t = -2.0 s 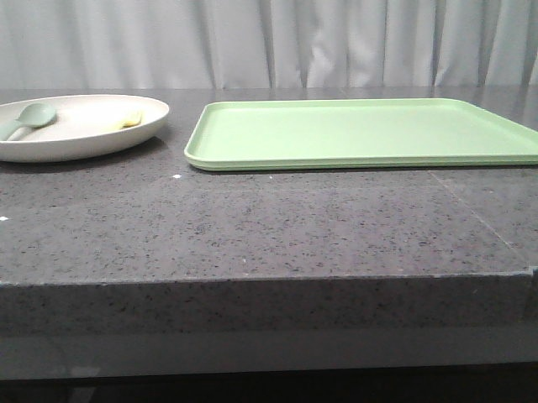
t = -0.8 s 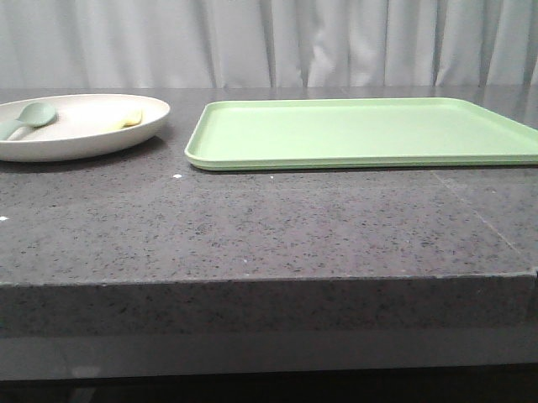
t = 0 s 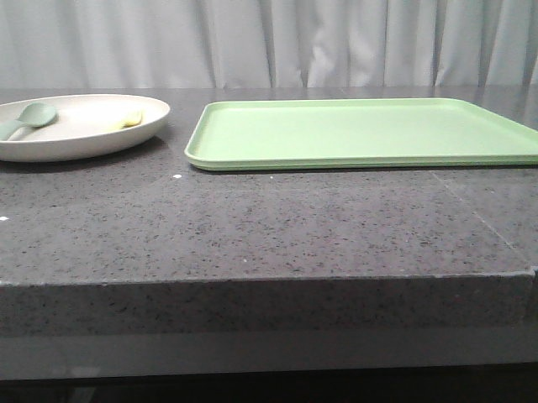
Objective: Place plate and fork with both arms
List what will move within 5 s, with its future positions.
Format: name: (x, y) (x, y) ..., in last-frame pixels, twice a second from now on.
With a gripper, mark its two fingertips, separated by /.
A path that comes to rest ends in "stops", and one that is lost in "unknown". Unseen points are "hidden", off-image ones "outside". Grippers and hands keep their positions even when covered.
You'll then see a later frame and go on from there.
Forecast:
cream plate: (69, 128) (69, 128) (69, 128) (69, 128) (69, 128) (69, 128) (69, 128) (67, 127) (65, 123) (114, 81) (270, 97)
pale green spoon: (24, 123) (24, 123) (24, 123) (24, 123) (24, 123) (24, 123) (24, 123) (24, 121) (31, 111) (78, 78) (220, 91)
yellow fork: (121, 123) (121, 123) (121, 123) (121, 123) (121, 123) (121, 123) (121, 123) (120, 123) (121, 120) (183, 73) (317, 100)
robot's left gripper: outside outside outside outside outside outside outside outside outside (15, 89)/(17, 87) (180, 99)/(182, 98)

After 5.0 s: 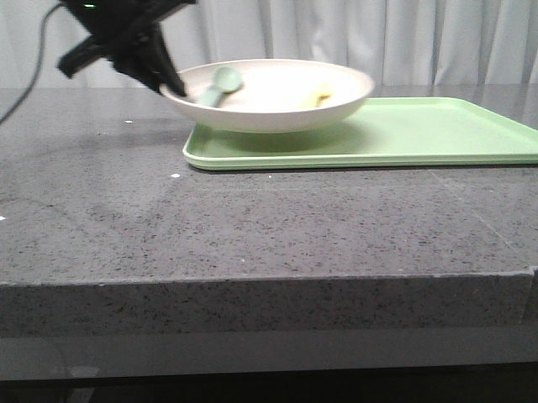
cream plate: (267, 96) (308, 110) (346, 114) (363, 117) (363, 119) stops
pale green spoon: (218, 90) (254, 107) (288, 113) (304, 114) stops
yellow fork: (314, 99) (350, 111) (385, 116) (401, 119) stops
robot's left gripper: (170, 98)/(172, 97) (236, 130)/(238, 129) (256, 126)/(258, 125) (268, 128)/(279, 120) (251, 84)/(279, 68) outside outside outside stops
robot's right gripper: outside outside outside outside outside outside outside outside (471, 32)/(534, 32) (411, 79)/(452, 80) (399, 114)/(436, 115)

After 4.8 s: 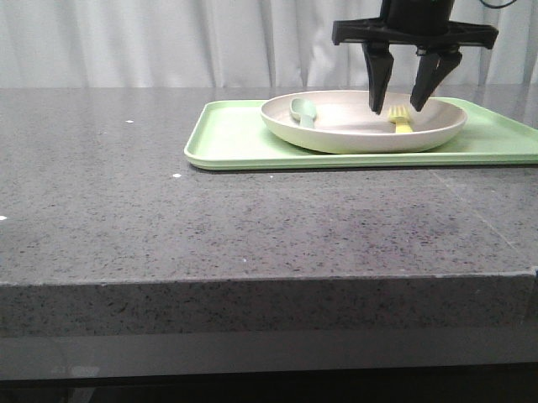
yellow fork: (402, 122) (402, 122) (402, 122) (400, 122) (401, 122) (442, 73) (505, 1) (527, 56) (508, 114) (495, 135) (490, 137)
robot's right gripper: (399, 105)/(435, 107) (403, 115)/(440, 117) (399, 123)/(435, 127) (408, 124)/(424, 126) (410, 124)/(423, 126) (413, 120)/(421, 121) outside outside (512, 134)/(521, 136) (505, 132)/(519, 135) (505, 122)/(536, 128)

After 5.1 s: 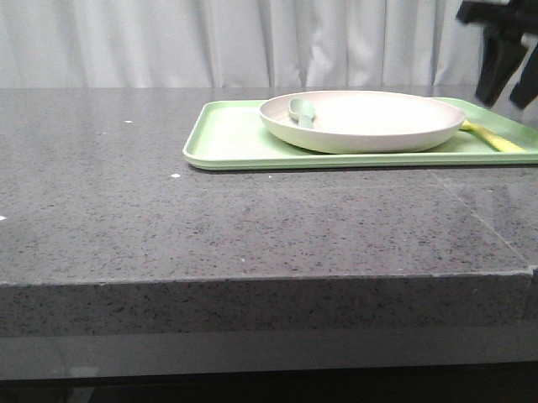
robot's right gripper: (514, 106)/outside outside outside outside outside outside outside outside outside outside outside

